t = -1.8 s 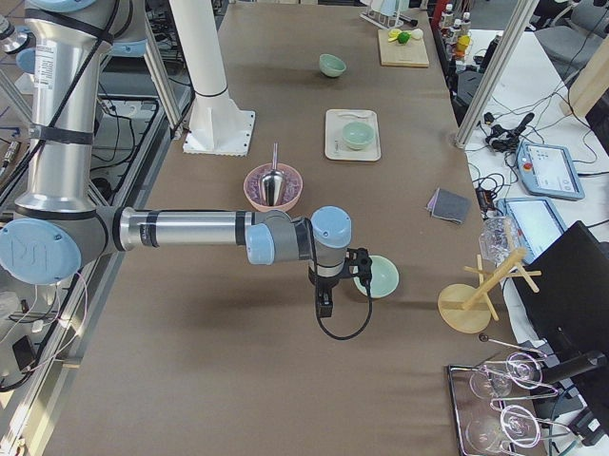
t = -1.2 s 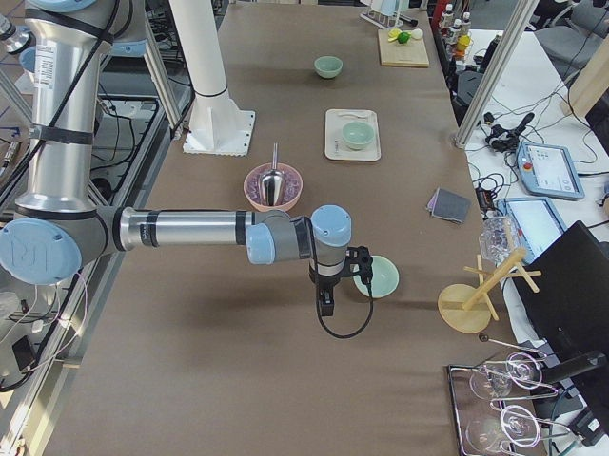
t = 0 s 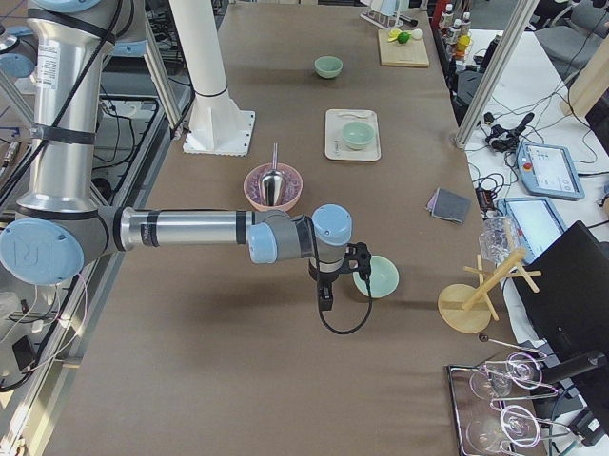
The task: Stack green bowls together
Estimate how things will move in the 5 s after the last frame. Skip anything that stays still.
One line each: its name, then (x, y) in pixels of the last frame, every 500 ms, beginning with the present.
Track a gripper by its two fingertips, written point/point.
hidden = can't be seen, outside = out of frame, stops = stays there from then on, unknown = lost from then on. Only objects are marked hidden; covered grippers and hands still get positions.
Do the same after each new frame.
light green bowl: (377, 276) (377, 276) (377, 276) (377, 276) (377, 276) (376, 271) (372, 208) (368, 154) (363, 141) (358, 128) (358, 130)
right gripper: (325, 310)/(325, 300) (345, 310)/(345, 299) (365, 310)/(364, 298) (372, 303)/(371, 293) (377, 295)/(376, 287) (380, 281)/(380, 276) (369, 220)/(370, 215) (358, 167)/(360, 163) (351, 153)/(353, 149) (344, 139)/(346, 136) (345, 139)/(348, 136)
left gripper: outside outside outside outside outside outside outside (325, 50)/(322, 43) (325, 56)/(323, 50) (325, 62)/(324, 56) (326, 62)/(324, 57)

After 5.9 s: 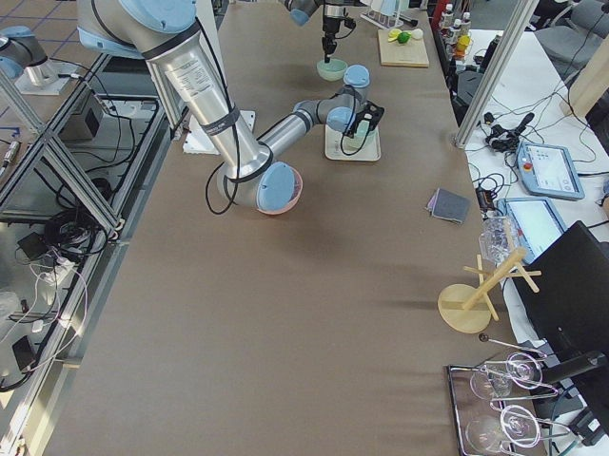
light green bowl: (332, 69) (336, 87) (343, 99) (350, 110) (356, 121) (358, 125) stops
right gripper: (345, 141)/(350, 136) (347, 144)/(353, 138) (347, 160)/(353, 153) (347, 176)/(352, 169) (347, 193)/(352, 186) (346, 203)/(350, 195) (345, 213)/(348, 205) (339, 241)/(341, 232) (332, 275)/(333, 266) (330, 288)/(331, 278) (330, 296)/(330, 286)
left gripper: (327, 63)/(325, 60) (332, 79)/(330, 76) (337, 91)/(335, 88) (343, 103)/(341, 100) (349, 114)/(347, 111) (353, 104)/(349, 99) (358, 93)/(350, 86) (348, 62)/(342, 55) (334, 25)/(331, 18) (329, 15)/(328, 9) (327, 12)/(325, 6)

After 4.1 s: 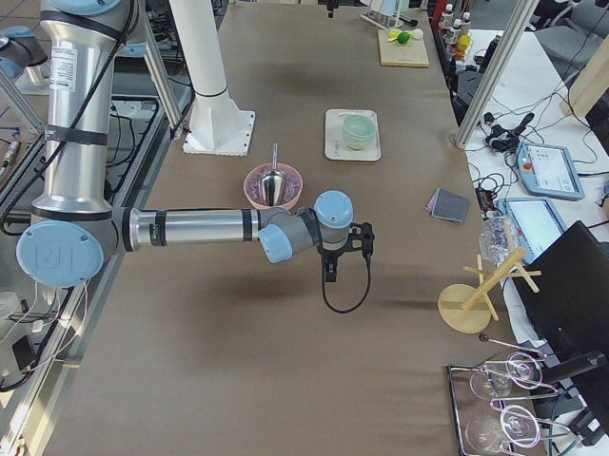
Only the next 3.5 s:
right gripper: (330, 281)/(331, 272) (330, 289)/(330, 279) (329, 297)/(330, 287) (330, 303)/(330, 292) (332, 302)/(332, 291) (333, 302)/(333, 292) (331, 304)/(331, 294) (330, 307)/(330, 296)

